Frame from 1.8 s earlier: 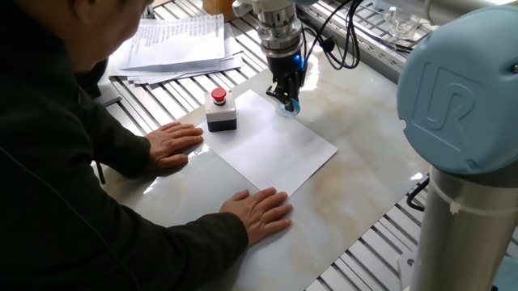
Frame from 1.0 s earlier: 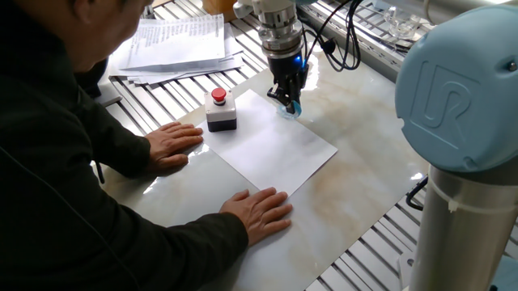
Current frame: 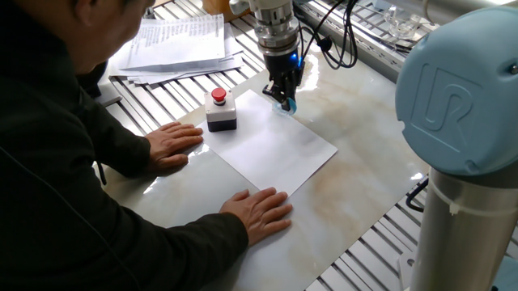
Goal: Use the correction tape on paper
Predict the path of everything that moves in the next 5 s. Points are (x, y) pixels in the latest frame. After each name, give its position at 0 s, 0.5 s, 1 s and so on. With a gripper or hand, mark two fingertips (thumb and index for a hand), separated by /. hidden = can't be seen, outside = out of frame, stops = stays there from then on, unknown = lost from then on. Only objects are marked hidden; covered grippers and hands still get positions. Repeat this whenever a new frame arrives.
blue correction tape dispenser: (286, 107) (280, 105) (274, 103) (270, 101) (270, 101) (277, 102) (286, 104) (288, 107) stops
gripper: (287, 107)/(287, 107) (282, 105)/(282, 105) (273, 103)/(274, 103) (271, 102)/(271, 102) (269, 102)/(269, 101) (282, 101)/(283, 101) (288, 105)/(288, 104) (290, 107)/(290, 107) stops

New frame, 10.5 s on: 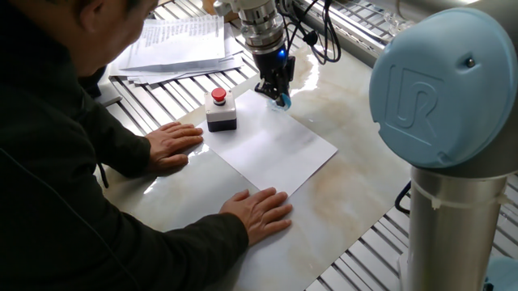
blue correction tape dispenser: (280, 103) (277, 102) (272, 100) (265, 96) (267, 92) (273, 94) (281, 97) (282, 99) (284, 102) stops
human hand on the right: (248, 192)/(275, 190) (259, 159)/(284, 144) (263, 131)/(291, 117) (258, 111)/(298, 116) (242, 168)/(268, 155) (246, 184)/(271, 172) (252, 204)/(276, 193) stops
gripper: (282, 102)/(282, 102) (282, 103)/(282, 102) (272, 100)/(273, 100) (266, 97)/(266, 97) (268, 93)/(269, 93) (278, 95)/(278, 95) (282, 98)/(282, 98) (286, 100)/(286, 99) stops

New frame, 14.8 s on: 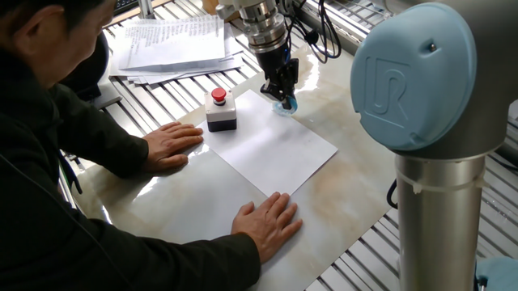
blue correction tape dispenser: (286, 106) (287, 106) (289, 107) (290, 107) (291, 107) (292, 106) (293, 105) (281, 104) (268, 104) (270, 104) (282, 105)
gripper: (288, 106)/(288, 105) (288, 106)/(289, 106) (290, 106)/(290, 106) (291, 107)/(291, 106) (292, 107)/(293, 107) (295, 108)/(295, 107) (295, 106)/(295, 105) (276, 106)/(277, 106) (265, 105)/(266, 104) (273, 103)/(273, 102) (291, 104)/(291, 104)

